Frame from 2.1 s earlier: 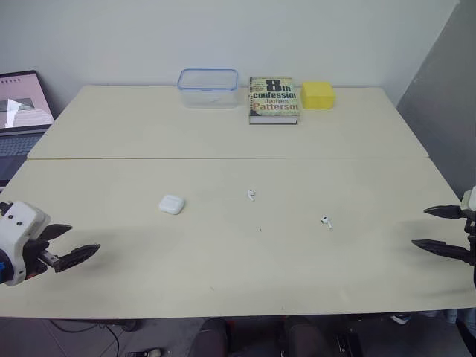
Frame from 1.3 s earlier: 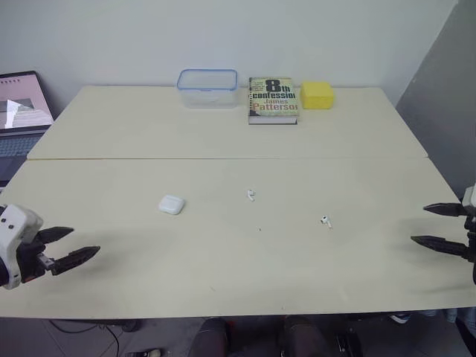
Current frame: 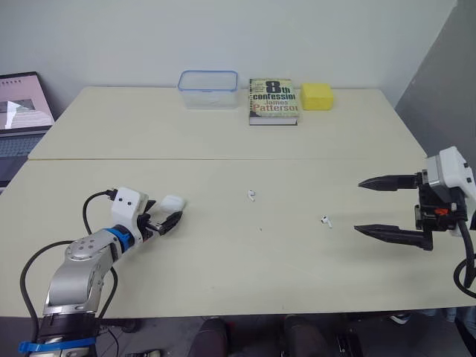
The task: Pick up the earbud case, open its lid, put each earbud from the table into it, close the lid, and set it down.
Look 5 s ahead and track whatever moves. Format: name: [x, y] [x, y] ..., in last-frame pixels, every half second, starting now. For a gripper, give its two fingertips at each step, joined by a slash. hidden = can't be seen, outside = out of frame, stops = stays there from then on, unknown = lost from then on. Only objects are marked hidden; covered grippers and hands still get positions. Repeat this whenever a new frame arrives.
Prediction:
white earbud case: [172, 205] [176, 202] [177, 202] [191, 207] [224, 215] [255, 223] [270, 225] [269, 224] [269, 224] [280, 226] [295, 227]
left gripper: [156, 201]/[182, 211] [162, 199]/[187, 208] [168, 196]/[192, 204] [184, 199]/[206, 209] [220, 205]/[236, 223] [254, 209]/[263, 237] [272, 208]/[272, 242] [272, 209]/[273, 241] [271, 207]/[274, 243] [263, 207]/[270, 245] [258, 210]/[266, 243]
right gripper: [358, 185]/[354, 227] [342, 184]/[339, 227] [334, 183]/[331, 226] [329, 186]/[324, 225] [315, 196]/[309, 229] [297, 208]/[289, 234] [263, 224]/[257, 241] [264, 228]/[259, 239] [264, 230]/[260, 237] [278, 227]/[274, 237] [297, 222]/[293, 237]

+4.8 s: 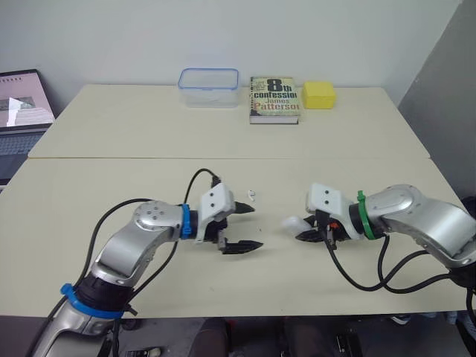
white earbud case: [297, 227] [292, 227] [288, 227] [284, 227] [283, 228] [282, 230] [273, 220] [258, 209] [255, 206] [262, 209] [262, 208]
left gripper: [255, 210]/[263, 244] [263, 209]/[270, 242] [272, 209]/[278, 240] [281, 212]/[285, 236] [279, 219]/[285, 235] [277, 221]/[283, 237] [270, 213]/[276, 226] [255, 204]/[262, 215] [252, 203]/[260, 214] [258, 206]/[265, 217] [258, 206]/[266, 217]
right gripper: [298, 222]/[295, 237] [294, 222]/[291, 237] [290, 221]/[287, 236] [286, 220]/[283, 236] [286, 221]/[283, 238] [284, 223]/[282, 240] [303, 203]/[305, 235] [304, 183]/[305, 224] [284, 174]/[284, 217] [263, 173]/[265, 215] [262, 169]/[263, 211]

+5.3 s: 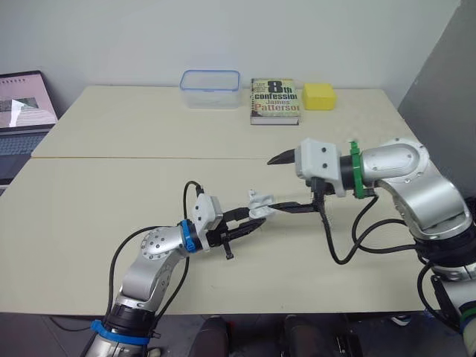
white earbud case: [261, 207] [207, 187] [205, 186] [204, 186] [204, 187] [203, 187] [208, 188] [210, 186] [209, 190] [208, 195] [207, 201]
white earbud: [251, 195] [251, 195] [251, 195] [251, 195] [251, 195] [247, 197] [251, 196] [294, 237] [309, 249] [315, 252] [321, 254]
left gripper: [257, 208]/[266, 219] [203, 191]/[216, 195] [201, 190]/[213, 193] [200, 190]/[213, 194] [199, 190]/[212, 194] [199, 191]/[211, 195] [205, 191]/[217, 196] [205, 189]/[217, 194] [204, 193]/[217, 198] [203, 198]/[216, 203] [202, 204]/[215, 209]
right gripper: [267, 164]/[268, 206] [329, 168]/[315, 205] [357, 195]/[339, 229] [314, 192]/[298, 216] [270, 189]/[257, 203] [248, 189]/[237, 199] [251, 192]/[245, 201] [292, 233]/[289, 241] [306, 242]/[302, 255] [311, 241]/[305, 259] [317, 239]/[309, 263]

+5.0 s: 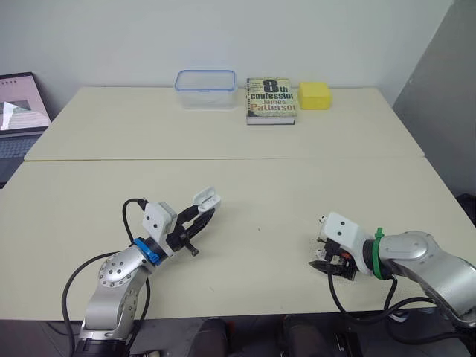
white earbud case: [207, 201] [207, 203] [207, 204] [206, 207] [209, 206] [210, 207] [210, 208] [215, 206] [224, 198] [229, 192] [230, 191]
white earbud: [321, 254] [337, 257] [354, 260] [360, 261] [361, 262] [360, 261] [358, 260] [323, 228] [258, 190] [230, 182] [230, 187]
left gripper: [202, 204]/[215, 209] [202, 205]/[215, 211] [202, 207]/[215, 212] [201, 210]/[213, 215] [204, 209]/[216, 215] [205, 210]/[218, 215] [205, 211]/[217, 216] [210, 209]/[223, 215] [220, 200]/[233, 205] [224, 195]/[238, 200] [225, 194]/[238, 199]
right gripper: [317, 239]/[309, 263] [332, 248]/[329, 265] [347, 256]/[349, 267] [347, 246]/[353, 268] [355, 243]/[359, 271] [358, 248]/[361, 270] [355, 255]/[357, 265] [319, 223]/[318, 234] [256, 185]/[252, 195] [232, 176]/[224, 187] [235, 178]/[224, 194]

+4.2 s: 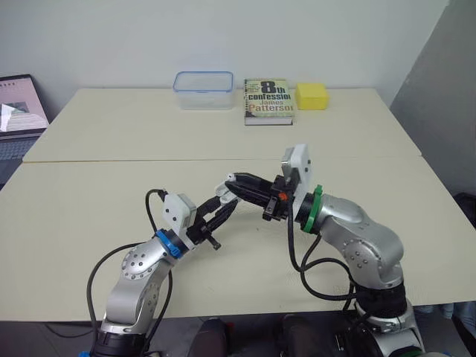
white earbud case: [228, 193] [229, 192] [230, 191] [231, 190] [231, 188] [233, 189] [234, 191] [233, 193] [231, 200] [230, 202] [229, 204]
white earbud: [231, 179] [230, 184] [230, 189] [230, 194] [229, 192] [231, 194] [232, 195] [232, 197] [229, 203] [228, 206] [227, 208]
white earbud: hidden hidden hidden hidden [322, 220] [322, 220] [322, 220] [330, 222] [359, 246] [372, 257] [373, 258]
left gripper: [224, 195]/[237, 200] [225, 194]/[238, 200] [225, 194]/[239, 199] [226, 193]/[239, 199] [226, 192]/[239, 197] [228, 193]/[241, 197] [229, 194]/[242, 199] [228, 196]/[241, 201] [226, 203]/[239, 208] [225, 206]/[238, 211] [224, 208]/[237, 213]
right gripper: [231, 174]/[225, 183] [234, 177]/[224, 190] [237, 179]/[224, 197] [239, 181]/[223, 205] [324, 181]/[301, 207] [344, 203]/[317, 216] [332, 210]/[310, 221] [327, 217]/[321, 222] [351, 243]/[352, 250] [355, 248]/[362, 266] [361, 245]/[367, 272]

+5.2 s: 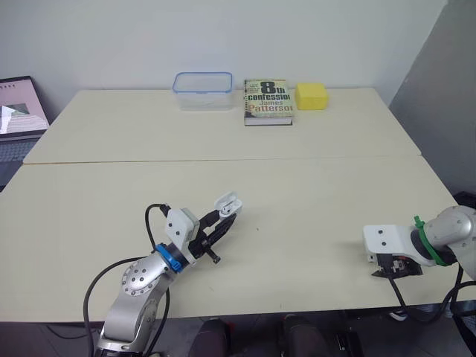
white earbud case: [228, 205] [228, 205] [228, 204] [231, 197] [235, 195] [237, 194] [238, 194] [251, 197] [269, 209] [287, 225] [286, 229]
white earbud: [226, 209] [226, 208] [225, 208] [229, 201] [233, 198] [234, 197] [236, 197] [247, 200] [263, 211] [280, 225] hidden
white earbud: [373, 258] [364, 250] [355, 242] [270, 190] [240, 184] [242, 190] [244, 192] [257, 195] [277, 208] [295, 225] hidden
left gripper: [223, 209]/[237, 214] [223, 208]/[236, 213] [222, 208]/[235, 212] [226, 201]/[240, 206] [230, 198]/[244, 203] [232, 197]/[245, 202] [233, 197]/[247, 202] [245, 199]/[257, 206] [262, 208]/[273, 220] [280, 221]/[289, 237] [280, 221]/[288, 237]
right gripper: [367, 245]/[371, 274] [358, 242]/[361, 261] [349, 239]/[350, 248] [266, 183]/[263, 193] [239, 175]/[234, 185] [243, 181]/[237, 195] [249, 180]/[239, 205] [289, 168]/[277, 193] [301, 175]/[293, 193] [291, 200]/[289, 205] [286, 216]/[286, 221]

